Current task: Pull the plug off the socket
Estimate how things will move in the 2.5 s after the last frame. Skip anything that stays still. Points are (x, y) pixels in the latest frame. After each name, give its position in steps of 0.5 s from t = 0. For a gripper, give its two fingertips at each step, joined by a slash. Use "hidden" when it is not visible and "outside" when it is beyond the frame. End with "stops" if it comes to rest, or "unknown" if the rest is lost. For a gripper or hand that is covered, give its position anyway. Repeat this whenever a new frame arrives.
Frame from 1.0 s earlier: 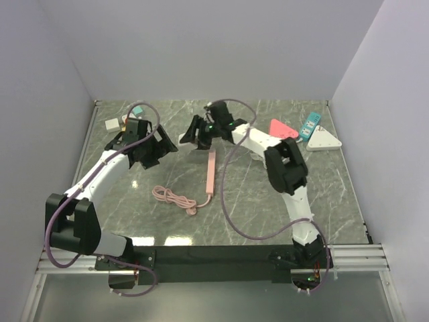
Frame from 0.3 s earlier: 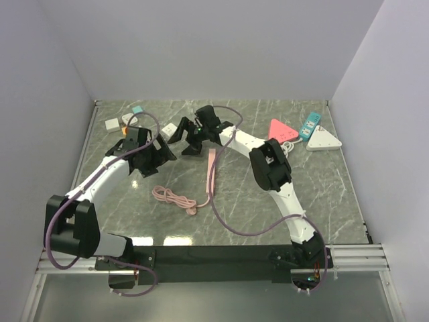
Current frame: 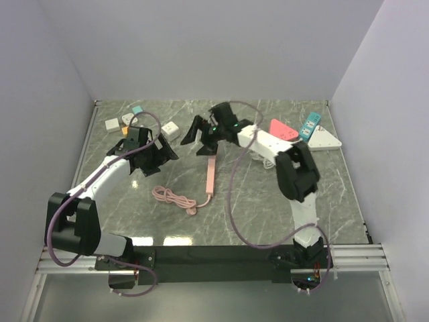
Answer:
pink power strip with cord: (211, 172) (211, 172) (228, 162) (264, 139) (279, 131) (280, 131)
coral triangular socket: (282, 131) (282, 131) (282, 131) (290, 132) (295, 131) (296, 130)
teal power strip: (310, 125) (310, 125) (310, 125) (317, 124) (320, 122) (320, 121)
coiled white cord: (274, 154) (274, 154) (274, 154) (285, 154) (298, 158) (301, 159)
robot's left gripper: (160, 169)/(177, 157) (163, 171)/(179, 160) (163, 168)/(179, 158) (164, 166)/(181, 156) (166, 164)/(182, 154) (159, 140)/(177, 132)
robot's right gripper: (182, 144)/(196, 153) (203, 167)/(224, 168) (215, 180)/(221, 180) (262, 147)/(268, 149) (267, 141)/(285, 148) (277, 130)/(297, 136)

